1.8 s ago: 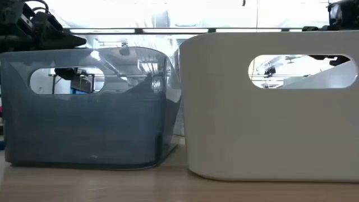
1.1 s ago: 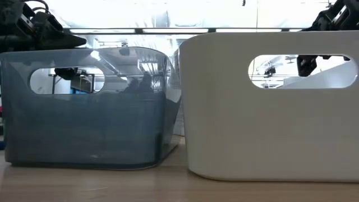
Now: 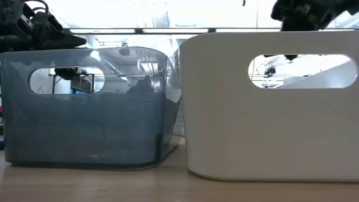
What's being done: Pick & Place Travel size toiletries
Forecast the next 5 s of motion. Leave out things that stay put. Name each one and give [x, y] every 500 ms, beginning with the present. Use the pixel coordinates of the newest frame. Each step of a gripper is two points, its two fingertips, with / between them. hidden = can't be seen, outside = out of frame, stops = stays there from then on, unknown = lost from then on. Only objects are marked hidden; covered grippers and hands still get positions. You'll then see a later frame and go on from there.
clear-wrapped toiletry packet: hidden hidden hidden hidden hidden hidden hidden hidden [284, 71] [279, 65] hidden
robot's right gripper: [257, 61]/[257, 63] [260, 91]/[263, 93] [281, 107]/[288, 112] [272, 119]/[290, 132] [268, 122]/[281, 134] [271, 127]/[273, 130] [265, 121]/[265, 121] [269, 106]/[269, 106] [278, 63]/[278, 63] [271, 48]/[271, 48] [261, 43]/[261, 43]

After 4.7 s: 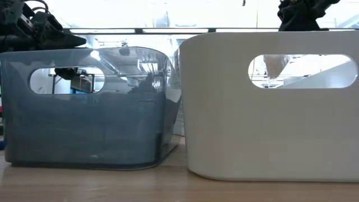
robot's right gripper: [268, 46]/[268, 46] [256, 47]/[256, 47] [236, 60]/[236, 60] [223, 75]/[223, 75] [219, 90]/[219, 90] [215, 100]/[215, 100] [213, 97]/[213, 97] [213, 97]/[213, 97] [219, 106]/[219, 106] [228, 107]/[229, 108] [236, 94]/[240, 99]

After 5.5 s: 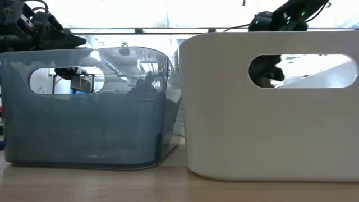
white wrapped toiletry packet: hidden hidden hidden hidden hidden hidden hidden [280, 79] [267, 78] [251, 78] hidden
robot's right gripper: [247, 84]/[247, 84] [272, 82]/[277, 86] [278, 95]/[286, 99] [283, 112]/[288, 112] [284, 124]/[287, 123] [290, 116]/[290, 116] [293, 94]/[293, 94] [279, 73]/[279, 73] [273, 74]/[273, 74] [246, 77]/[246, 77] [233, 92]/[233, 92]

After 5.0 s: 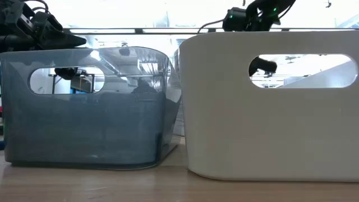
robot's right gripper: [233, 92]/[233, 92] [233, 106]/[233, 106] [233, 118]/[232, 118] [240, 121]/[234, 118] [245, 104]/[238, 104] [250, 84]/[246, 86] [271, 86]/[266, 89] [280, 84]/[274, 90] [319, 80]/[320, 90] [318, 102]/[321, 105] [305, 113]/[307, 112]

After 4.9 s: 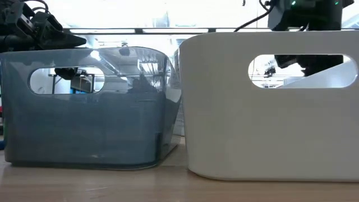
white wrapped toiletry packet: hidden hidden hidden hidden hidden [300, 84] [285, 76] [245, 79] hidden hidden hidden
robot's right gripper: [306, 110]/[309, 110] [299, 124]/[299, 122] [301, 136]/[300, 134] [301, 132]/[301, 132] [309, 107]/[309, 107] [305, 86]/[305, 86] [284, 78]/[284, 78] [246, 80]/[246, 80] [237, 95]/[237, 95] [238, 111]/[238, 111] [244, 112]/[243, 111]

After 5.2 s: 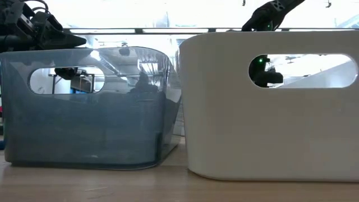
robot's right gripper: [245, 111]/[242, 110] [237, 96]/[233, 96] [230, 114]/[229, 113] [231, 101]/[230, 101] [260, 97]/[259, 98] [282, 122]/[282, 121] [283, 132]/[283, 132] [280, 124]/[280, 124] [267, 99]/[267, 99] [238, 89]/[238, 89] [223, 102]/[223, 102]

